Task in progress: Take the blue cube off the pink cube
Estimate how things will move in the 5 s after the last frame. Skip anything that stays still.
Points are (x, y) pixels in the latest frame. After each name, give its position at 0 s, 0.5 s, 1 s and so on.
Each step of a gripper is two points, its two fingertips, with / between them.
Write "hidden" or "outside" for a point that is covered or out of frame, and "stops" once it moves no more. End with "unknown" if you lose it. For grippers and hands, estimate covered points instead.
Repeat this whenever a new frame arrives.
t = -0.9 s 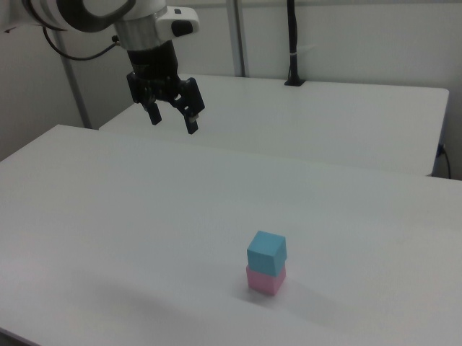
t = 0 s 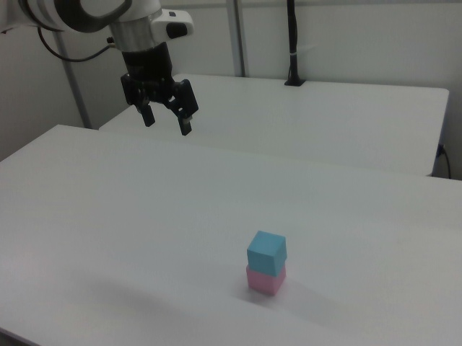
blue cube: (267, 253) (267, 253) (267, 253) (267, 253) (267, 253) (259, 245) (242, 228) (227, 212) (226, 220) (225, 226) (225, 226)
gripper: (186, 133)/(152, 125) (221, 150)/(179, 145) (261, 200)/(217, 195) (277, 232)/(238, 225) (280, 244)/(241, 236) (280, 254)/(250, 248) (269, 238)/(248, 234) (233, 212)/(215, 209) (231, 225)/(213, 222) (240, 211)/(212, 205) (200, 157)/(169, 148)

